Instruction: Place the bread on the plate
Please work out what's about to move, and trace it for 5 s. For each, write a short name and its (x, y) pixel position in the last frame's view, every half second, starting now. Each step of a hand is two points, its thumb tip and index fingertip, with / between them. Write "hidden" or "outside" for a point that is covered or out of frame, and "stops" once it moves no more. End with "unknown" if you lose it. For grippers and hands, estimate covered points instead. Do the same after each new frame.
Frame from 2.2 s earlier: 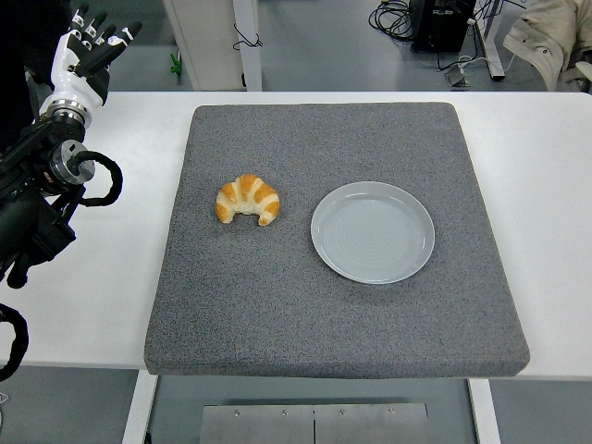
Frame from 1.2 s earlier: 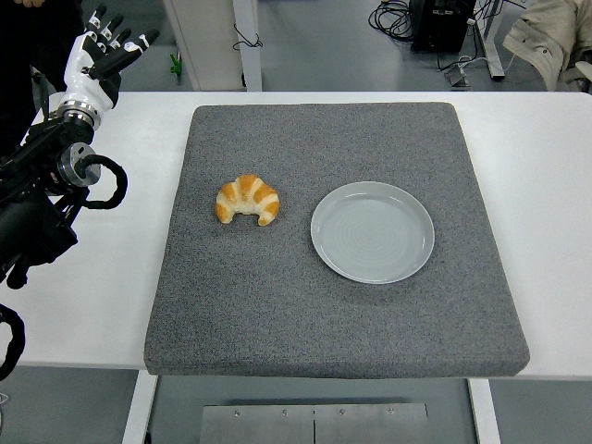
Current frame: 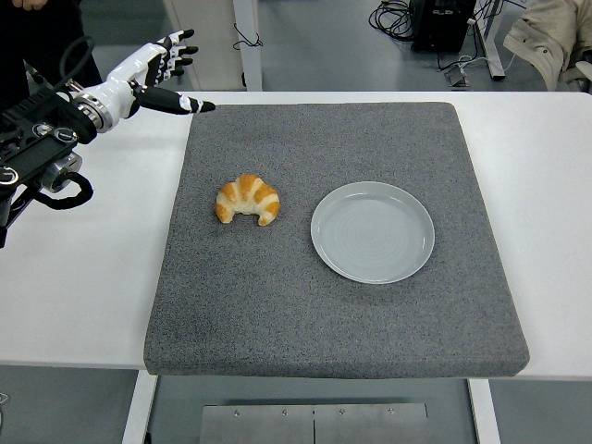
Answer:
croissant: (248, 198) (248, 198) (248, 198) (248, 198) (248, 198) (248, 198) (246, 196) (242, 166) (238, 113) (268, 83) (335, 81)
white and black robot hand: (214, 106)/(192, 32) (230, 158)/(237, 78) (239, 197)/(265, 118) (235, 211)/(263, 135) (239, 217)/(267, 142) (242, 220)/(270, 162) (243, 215)/(269, 172) (240, 184)/(262, 149) (238, 132)/(257, 93) (268, 105)/(288, 62) (331, 105)/(357, 61)

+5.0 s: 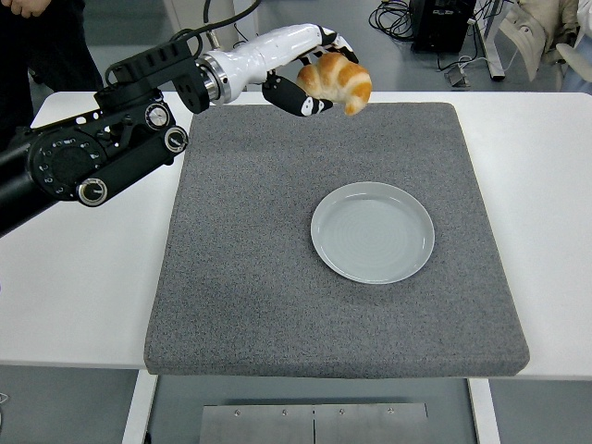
croissant: (335, 81) (399, 134) (397, 171) (385, 198) (378, 215) (372, 223) stops
white and black robot hand: (331, 105)/(357, 61) (391, 153)/(425, 116) (390, 188)/(423, 155) (379, 214)/(409, 183) (372, 230)/(402, 201) (367, 238)/(397, 209) (361, 243)/(394, 198) (370, 201)/(391, 120) (353, 120)/(343, 33) (297, 63)/(260, 0) (253, 43)/(205, 9)

